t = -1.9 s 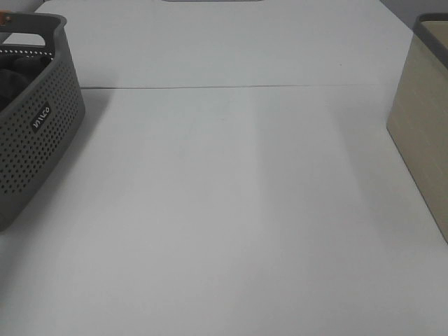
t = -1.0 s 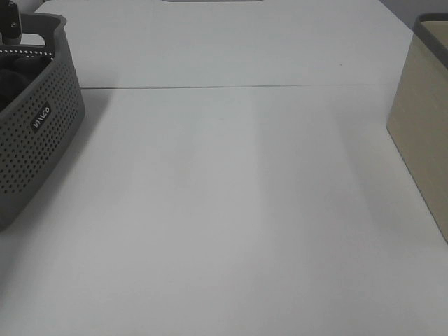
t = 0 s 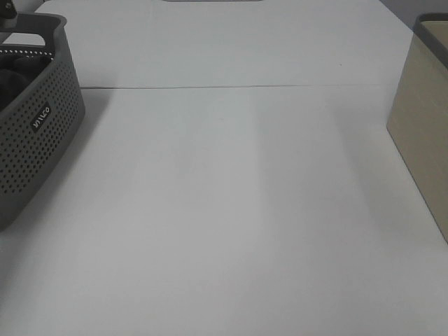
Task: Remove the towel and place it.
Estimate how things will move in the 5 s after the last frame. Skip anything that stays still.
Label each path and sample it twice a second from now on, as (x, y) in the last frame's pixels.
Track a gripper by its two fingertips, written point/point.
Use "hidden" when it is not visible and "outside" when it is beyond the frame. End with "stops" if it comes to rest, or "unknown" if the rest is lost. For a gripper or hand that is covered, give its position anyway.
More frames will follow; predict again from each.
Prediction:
dark grey towel: (13, 77) (12, 70) (11, 62) (52, 64) (105, 72) (122, 73) (136, 62) (133, 63) (134, 63) (137, 63) (141, 64)
right gripper: outside outside outside outside outside outside (316, 106)/(319, 98) (195, 85)/(205, 76) (166, 118)/(182, 94) (165, 117)/(182, 97) (186, 125)/(193, 118)

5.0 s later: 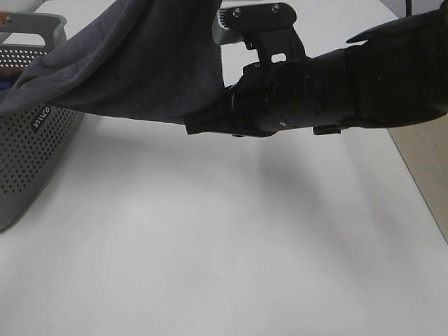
dark grey towel: (141, 64) (143, 83) (146, 102) (174, 84) (193, 74) (261, 67) (230, 58) (215, 53) (210, 42) (228, 36) (238, 51)
right gripper: (186, 125)/(193, 118) (185, 148)/(193, 146) (184, 172)/(194, 175) (234, 108)/(239, 111) outside outside outside outside outside outside outside

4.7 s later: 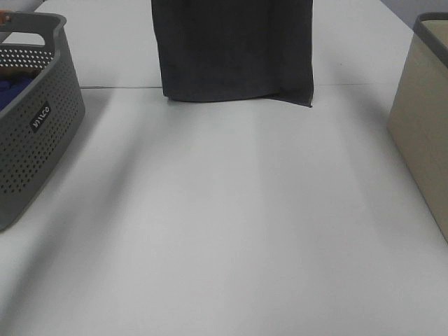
dark grey towel: (234, 36) (239, 58) (224, 55) (211, 68) (209, 112) (222, 156) (234, 203) (240, 227) (240, 232) stops
left gripper: outside outside outside outside (42, 70)/(48, 66) (51, 178)/(58, 173) (60, 293)/(67, 288) outside outside outside outside
right gripper: outside outside outside outside (364, 84)/(370, 90) (410, 143)/(417, 149) (432, 239)/(437, 245) outside outside outside outside

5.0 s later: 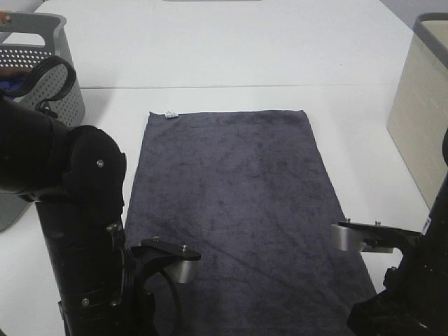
left gripper: outside outside outside outside (169, 176)/(223, 195) (112, 114)/(163, 116) (118, 104)/(162, 104) (132, 111)/(170, 110) (135, 123)/(172, 123) (136, 127)/(172, 126) (146, 127)/(181, 126)
right gripper: outside outside outside outside (346, 155)/(399, 145) (360, 105)/(406, 103) (313, 81)/(350, 78) (298, 85)/(329, 86) (294, 105)/(324, 108) (288, 114)/(316, 117) (279, 117)/(305, 120)

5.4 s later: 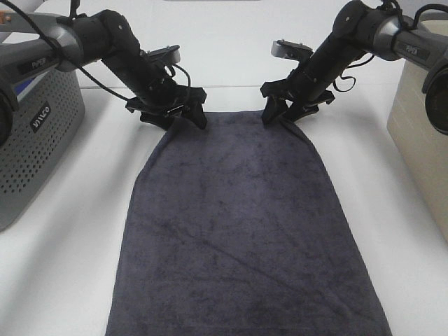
dark grey towel: (240, 234) (242, 232) (251, 222) (250, 214) (246, 211) (246, 216) (246, 220) stops
left gripper: (169, 128)/(203, 128) (178, 127)/(182, 128) (184, 97)/(189, 97) (194, 76)/(198, 74) (194, 77)/(199, 75) (194, 87)/(199, 85) (193, 90)/(199, 87) (189, 85)/(197, 82) (146, 45)/(180, 44) outside outside
right gripper: (265, 123)/(287, 120) (285, 121)/(289, 120) (286, 92)/(290, 91) (286, 76)/(290, 74) (287, 75)/(291, 74) (284, 84)/(289, 83) (281, 85)/(289, 85) (282, 81)/(302, 80) outside outside outside

